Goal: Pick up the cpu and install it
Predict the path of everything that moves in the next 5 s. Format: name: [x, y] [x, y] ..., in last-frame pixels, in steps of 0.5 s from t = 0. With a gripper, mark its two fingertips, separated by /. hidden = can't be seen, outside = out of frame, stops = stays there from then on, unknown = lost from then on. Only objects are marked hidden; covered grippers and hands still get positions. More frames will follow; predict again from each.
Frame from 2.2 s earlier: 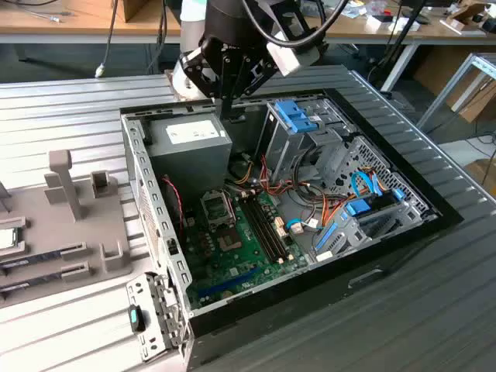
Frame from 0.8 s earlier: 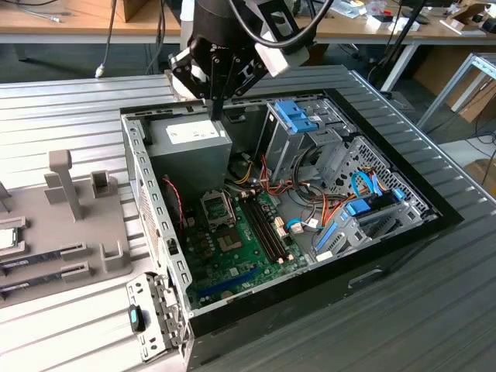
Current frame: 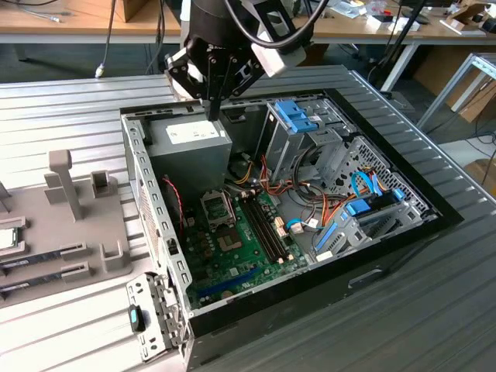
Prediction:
gripper: [212, 118]/[212, 118] [212, 118]/[211, 118] [211, 118]/[210, 118] [209, 119]/[209, 119] [208, 119]/[207, 119] [207, 119]/[206, 119] [205, 119]/[205, 119] [203, 119]/[203, 119] [201, 120]/[200, 120] [197, 120]/[196, 120] [194, 121]/[193, 121]

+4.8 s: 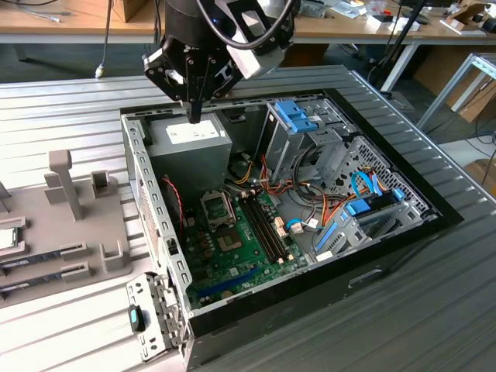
gripper: [195, 120]/[195, 120] [192, 121]/[192, 121] [188, 121]/[188, 121] [184, 122]/[183, 122] [180, 122]/[180, 122] [175, 123]/[175, 123] [171, 123]/[170, 123] [165, 124]/[164, 124] [160, 125]/[159, 125] [155, 125]/[154, 125] [152, 126]/[151, 126]

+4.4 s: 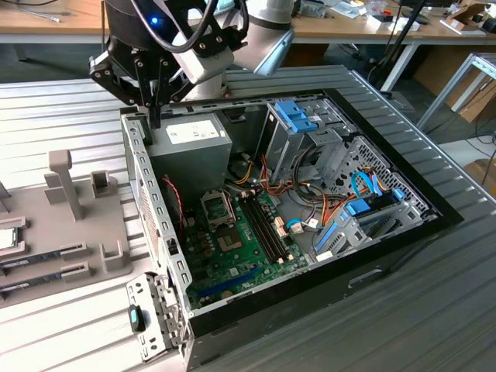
gripper: [156, 125]/[156, 125] [152, 126]/[152, 126] [149, 126]/[149, 126] [147, 126]/[147, 126] [145, 127]/[145, 127] [143, 127]/[143, 127] [139, 127]/[139, 127] [135, 128]/[134, 128] [130, 129]/[130, 129] [127, 129]/[126, 129] [124, 129]/[124, 129]

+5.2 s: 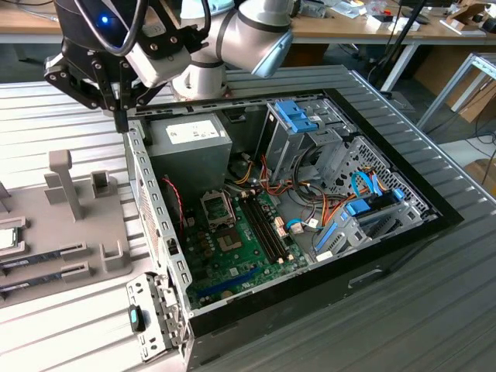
gripper: [123, 129]/[122, 130] [117, 130]/[117, 130] [114, 131]/[113, 131] [110, 131]/[109, 131] [107, 131]/[106, 132] [104, 132]/[103, 132] [100, 132]/[99, 132] [96, 133]/[96, 133] [93, 133]/[92, 133] [88, 134]/[88, 134] [84, 134]/[83, 134]

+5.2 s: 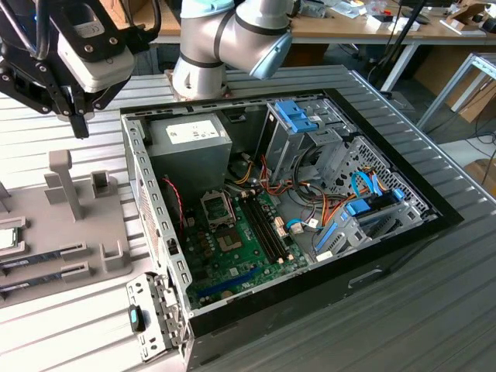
gripper: [83, 135]/[82, 135] [77, 135]/[77, 135] [70, 136]/[70, 136] [65, 137]/[64, 137] [61, 138]/[60, 138] [57, 138]/[56, 138] [53, 139]/[52, 139] [48, 139]/[47, 140] [44, 140]/[43, 140] [40, 141]/[39, 141] [35, 141]/[35, 141]

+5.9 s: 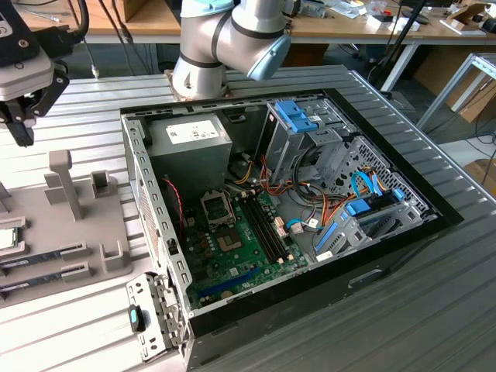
gripper: [27, 143]/[26, 143] [23, 143]/[23, 143] [18, 144]/[18, 144] [15, 145]/[14, 145] [11, 145]/[10, 145] [7, 146]/[6, 146] [3, 147]/[2, 147] outside outside outside outside

